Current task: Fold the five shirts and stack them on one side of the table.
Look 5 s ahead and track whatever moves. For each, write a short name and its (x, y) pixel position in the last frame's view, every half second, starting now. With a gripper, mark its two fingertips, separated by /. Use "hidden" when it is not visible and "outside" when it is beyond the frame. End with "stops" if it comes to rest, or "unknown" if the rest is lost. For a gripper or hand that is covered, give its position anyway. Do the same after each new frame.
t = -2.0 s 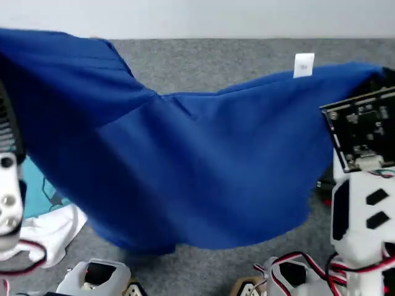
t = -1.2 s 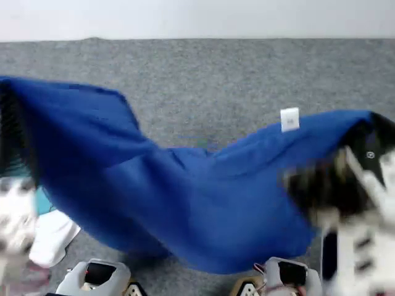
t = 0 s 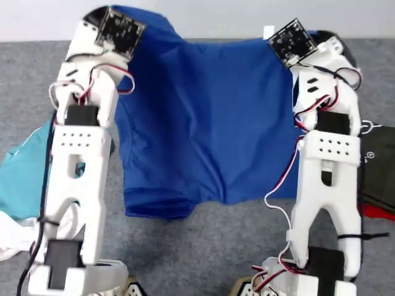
blue T-shirt: (207, 119) (208, 129) (209, 139) (210, 148) (210, 155) (210, 160) (208, 161) (206, 162) (207, 162) (209, 160) (211, 159)
left gripper: (111, 15)/(107, 18) (118, 49)/(114, 51) (125, 82)/(121, 84) (132, 114)/(128, 115) (135, 143)/(131, 144) (130, 171)/(127, 172) (131, 183)/(124, 183) (137, 165)/(122, 165) (139, 137)/(125, 136) (138, 131)/(128, 131) (137, 126)/(131, 126)
right gripper: (317, 38)/(322, 35) (311, 63)/(315, 61) (305, 88)/(309, 86) (303, 113)/(307, 111) (306, 138)/(311, 137) (306, 159)/(311, 158) (305, 170)/(313, 166) (297, 160)/(311, 153) (284, 136)/(297, 131) (289, 128)/(298, 125) (294, 120)/(300, 118)

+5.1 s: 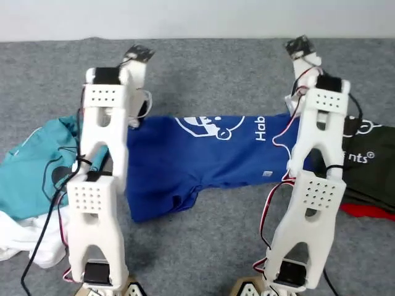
left gripper: (137, 125)/(132, 125) (136, 137)/(131, 137) (128, 141)/(122, 140) (115, 138)/(109, 137) (152, 186)/(146, 184) (141, 184)/(136, 183) (84, 183)/(78, 183) (38, 193)/(32, 195) (25, 206)/(20, 209) stops
right gripper: (295, 118)/(300, 117) (289, 121)/(294, 120) (283, 129)/(288, 128) (276, 140)/(281, 139) (277, 173)/(282, 172) (289, 176)/(294, 176) (245, 166)/(250, 164) (188, 181)/(192, 176) (147, 216)/(153, 206) (141, 222)/(145, 214) (143, 208)/(146, 204)

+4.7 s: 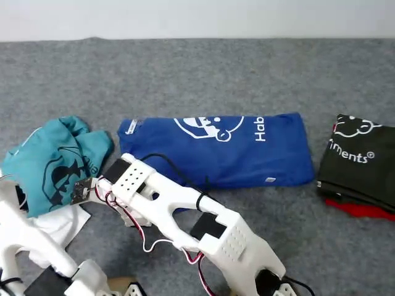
blue T-shirt: (210, 159) (210, 158) (212, 156) (217, 151) (218, 150) stops
left gripper: (25, 208)/(20, 211) (25, 208)/(20, 211) (25, 208)/(20, 211) (27, 208)/(22, 211) (30, 208)/(25, 210) (33, 207)/(28, 210) (34, 207)/(29, 209) (33, 206)/(28, 209) (36, 205)/(31, 207) (38, 203)/(33, 205) (33, 200)/(28, 202)
right gripper: (141, 220)/(144, 216) (144, 200)/(147, 196) (143, 187)/(146, 183) (148, 165)/(151, 161) (157, 154)/(161, 149) (165, 143)/(171, 137) (175, 145)/(181, 140) (187, 156)/(192, 152) (197, 160)/(202, 157) (208, 162)/(213, 159) (186, 162)/(191, 159)

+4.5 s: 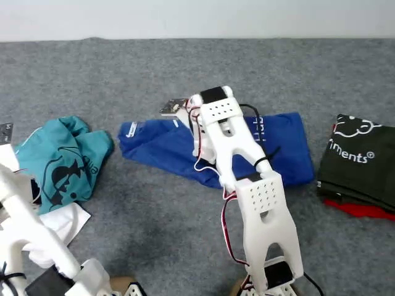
left gripper: (38, 203)/(33, 205) (33, 200)/(28, 202) (28, 197)/(23, 199) (23, 194)/(19, 196) (13, 211)/(8, 214) (27, 214)/(22, 216) (39, 216)/(34, 219) (41, 218)/(37, 220) stops
right gripper: (208, 162)/(213, 159) (186, 162)/(191, 159) (164, 163)/(168, 160) (143, 164)/(146, 160) (162, 142)/(167, 138) (223, 137)/(232, 133) (273, 135)/(286, 132) (284, 147)/(298, 145) (292, 149)/(297, 148) (290, 138)/(295, 137) (291, 131)/(296, 130)

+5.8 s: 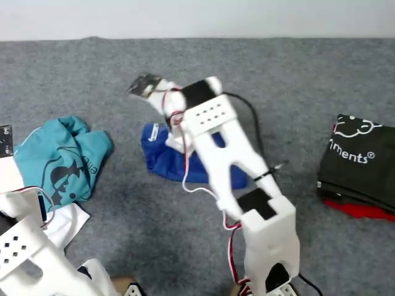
blue T-shirt: (196, 152) (192, 152) (190, 152) (190, 152) (189, 154) stops
right gripper: (180, 148)/(185, 145) (163, 151)/(167, 147) (153, 148)/(160, 141) (196, 137)/(204, 131) (167, 162)/(172, 157) (163, 152)/(167, 148) (166, 135)/(169, 132) (157, 149)/(161, 145) (152, 171)/(156, 167) (153, 163)/(157, 159) (213, 130)/(217, 128)

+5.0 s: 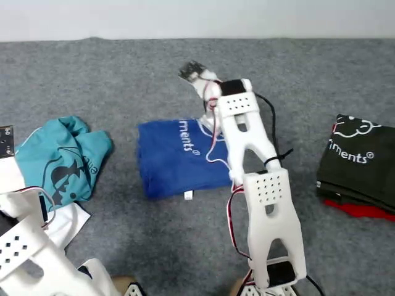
blue T-shirt: (187, 156) (193, 154) (193, 154) (193, 154) (193, 154) (192, 154) (192, 155) (198, 154) (212, 151) (227, 148) (235, 146)
left gripper: (42, 218)/(37, 221) (42, 218)/(37, 221) (42, 218)/(37, 221) (42, 219)/(38, 221) (45, 220)/(40, 222) (48, 222)/(43, 225) stops
right gripper: (213, 130)/(217, 128) (223, 128)/(227, 125) (203, 127)/(209, 123) (196, 131)/(206, 125) (208, 146)/(224, 139) (214, 161)/(230, 156) (216, 164)/(224, 161) (224, 157)/(229, 155) (238, 143)/(242, 141) (251, 129)/(256, 127) (259, 121)/(264, 119)

